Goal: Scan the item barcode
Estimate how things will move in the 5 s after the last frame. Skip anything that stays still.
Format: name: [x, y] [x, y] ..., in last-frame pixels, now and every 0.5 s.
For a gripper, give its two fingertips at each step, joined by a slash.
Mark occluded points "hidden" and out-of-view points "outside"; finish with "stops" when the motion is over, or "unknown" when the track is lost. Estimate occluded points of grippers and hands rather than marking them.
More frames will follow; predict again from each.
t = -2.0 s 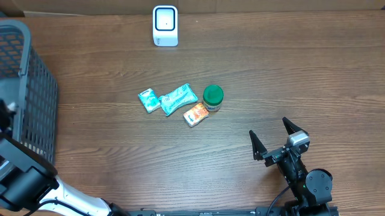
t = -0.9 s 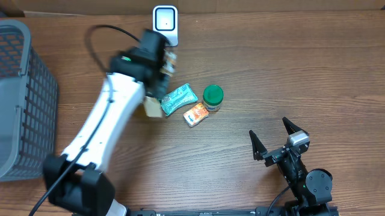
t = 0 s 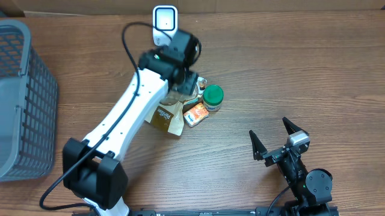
beige and brown snack pouch: [174, 103] [174, 103] [174, 103] [174, 103] [174, 103] [174, 103] [174, 103] [174, 103] [174, 102] [174, 100] [177, 93]
robot's left gripper: [170, 76]/[189, 82] [105, 55]/[131, 52] [69, 67]/[99, 53] [73, 71]/[101, 58] stops
robot's right gripper: [252, 132]/[281, 119] [252, 132]/[281, 119] [253, 131]/[282, 119] [259, 126]/[291, 114] [256, 126]/[287, 110] [245, 101]/[274, 85] [224, 83]/[245, 70] [189, 95]/[206, 99] [179, 98]/[197, 106] [179, 99]/[188, 103] [185, 96]/[185, 96]

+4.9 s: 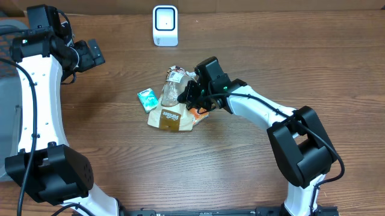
beige and brown snack pouch: [176, 100] [182, 74] [187, 54] [178, 30] [206, 48] [206, 49] [206, 49] [206, 49] [206, 49] [208, 50] [217, 27]
robot's right gripper: [182, 99]/[183, 99] [189, 74]/[189, 74] [197, 63]/[197, 63] [187, 43]/[187, 43] [194, 12]/[194, 12] [204, 22]/[211, 18] [222, 24]/[242, 28] [216, 30]/[238, 33] [208, 45]/[226, 46] [213, 51]/[213, 51] [221, 26]/[221, 26]

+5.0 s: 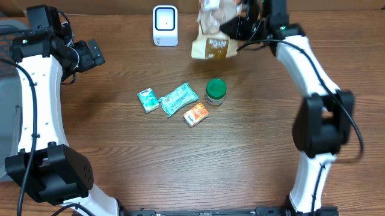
beige and brown snack pouch: [217, 27] [205, 33] [196, 15] hidden [189, 9] [188, 11] hidden [276, 62] [276, 76] [276, 85] [276, 85]
robot's right gripper: [221, 26]/[221, 26] [210, 35]/[210, 35] [199, 15]/[199, 15] [198, 8]/[198, 8] [187, 15]/[187, 15] [187, 16]/[187, 16] [209, 7]/[209, 7] [274, 46]/[274, 46] [283, 71]/[290, 72] [273, 58]/[283, 58] [211, 69]/[224, 59]

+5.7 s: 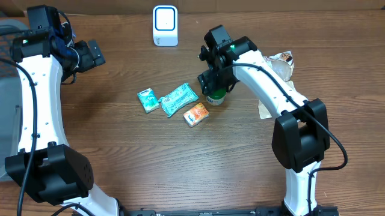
green-lidded jar: [216, 92] [213, 94] [215, 88] [211, 86] [211, 87] [211, 88] [213, 88] [214, 84] stops
robot's right gripper: [206, 91]/[225, 82] [208, 94]/[222, 86] [212, 91]/[223, 81] [214, 95]/[212, 78] [207, 87]/[212, 60] [199, 81]/[226, 83] [208, 83]/[226, 89] [207, 83]/[222, 80] [211, 88]/[218, 71] [208, 83]/[216, 60] [196, 77]/[217, 62]

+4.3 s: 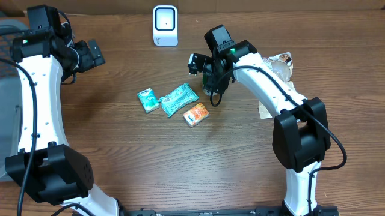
green-lidded jar: [212, 82] [212, 82] [212, 83] [208, 81] [200, 64] [205, 52] [201, 46] [186, 31] hidden hidden [171, 3]
robot's right gripper: [212, 88]/[216, 68] [196, 72]/[216, 54] [200, 84]/[218, 72] [205, 85]/[217, 77] [189, 65]/[202, 56] [195, 57]/[199, 49] [203, 51]/[207, 43] [173, 25]/[183, 9] [169, 13]/outside [169, 18]/[173, 1] [172, 16]/outside

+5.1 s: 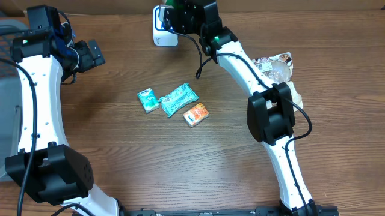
beige and brown snack pouch: [276, 86] [276, 86] [276, 86] [276, 86] [278, 86] [283, 87] stops
green-lidded jar: [171, 3] [174, 5] [193, 21] [229, 62] [251, 78] [259, 81] stops
robot's right gripper: [172, 15]/outside [172, 15]/outside [190, 23]/[199, 6] [225, 67]/[236, 57] [245, 81]/[257, 72] [246, 79]/[267, 67] [213, 61]/[224, 62] [177, 110]/[184, 109] [199, 117]/[207, 116] [204, 107]/[213, 104] [210, 115]/[210, 115]

